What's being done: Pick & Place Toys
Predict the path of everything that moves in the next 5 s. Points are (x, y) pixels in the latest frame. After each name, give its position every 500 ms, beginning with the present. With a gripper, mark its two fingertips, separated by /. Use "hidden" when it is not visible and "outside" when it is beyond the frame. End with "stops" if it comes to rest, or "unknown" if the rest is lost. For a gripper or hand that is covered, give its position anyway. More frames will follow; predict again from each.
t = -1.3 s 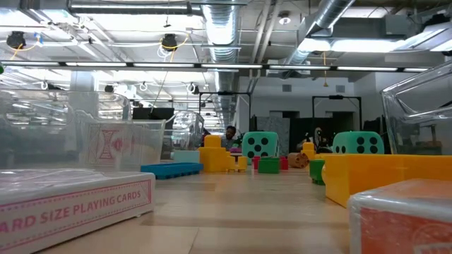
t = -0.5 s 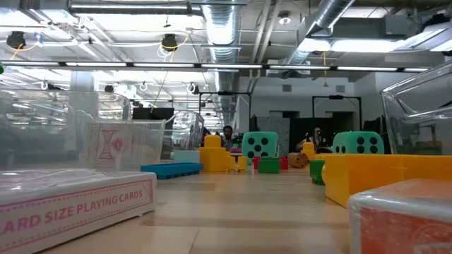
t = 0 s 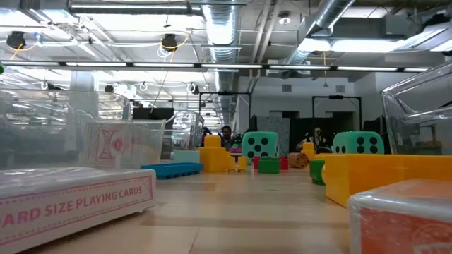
white and pink playing card box: (53, 200) (43, 199) (33, 198) (25, 197) (28, 197) (18, 197) (6, 205) (14, 217) stops

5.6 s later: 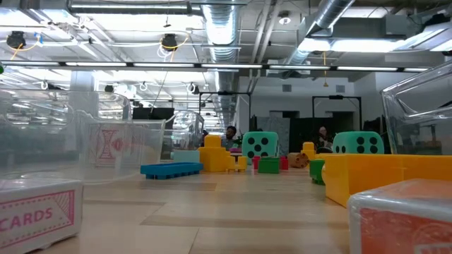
white and pink playing card box: (14, 217) (14, 180) (1, 113) (1, 212) (14, 165) (70, 6) (95, 1) hidden (220, 1) (245, 6) (252, 7)
robot's left gripper: outside outside outside outside outside (68, 16)/outside (95, 31)/(115, 21) outside outside outside/(271, 2) outside/(274, 2)

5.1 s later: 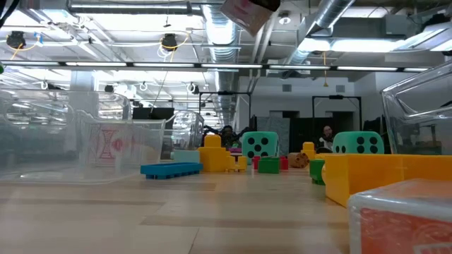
white and pink playing card box: (252, 7) (254, 9) (253, 5) (257, 3) (260, 2) (261, 1) (264, 1) (274, 0) (288, 0) hidden hidden
robot's left gripper: outside/(274, 2) outside/(274, 9) outside/(274, 1) outside outside outside outside outside outside outside outside

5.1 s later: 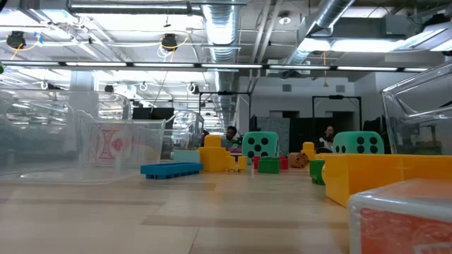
white and pink playing card box: hidden hidden hidden hidden hidden hidden hidden (144, 43) (96, 91) (95, 110) (94, 129)
robot's left gripper: outside outside outside outside outside outside (249, 3)/outside (144, 25)/(142, 22) (95, 92)/(90, 92) (93, 118)/(88, 118) (104, 121)/(99, 121)

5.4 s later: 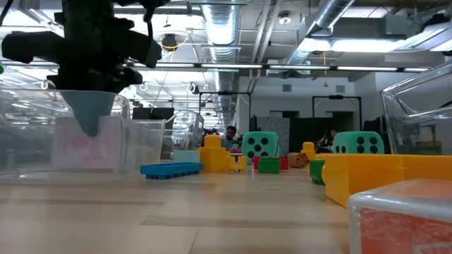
white and pink playing card box: (94, 144) (93, 152) (93, 159) (93, 164) stops
large yellow building block: (391, 180) (391, 180) (391, 180) (391, 180) (391, 180) (391, 180) (387, 180) (380, 181) (374, 181) (352, 179) (320, 175)
robot's left gripper: (100, 137)/(94, 138) (101, 140)/(91, 142) (116, 102)/(104, 100) (129, 90)/(118, 85) outside outside outside outside outside outside outside
robot's right gripper: outside outside outside outside outside outside outside (373, 87)/(341, 103) (378, 153)/(346, 158) (336, 153)/(318, 156) (301, 138)/(292, 139)

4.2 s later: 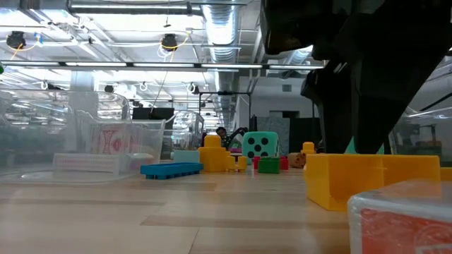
large yellow building block: (371, 181) (339, 177) (307, 173) (300, 172) (299, 171) (295, 171) (305, 133) (314, 95) (334, 59) (397, 33) (447, 22)
robot's right gripper: (366, 153)/(336, 159) (301, 152)/(295, 151) (298, 110)/(282, 120) (278, 112)/(267, 120) (295, 156)/(281, 149) (300, 174)/(286, 165) (291, 170)/(281, 162) (280, 130)/(274, 124) (342, 31)/(333, 28) outside outside

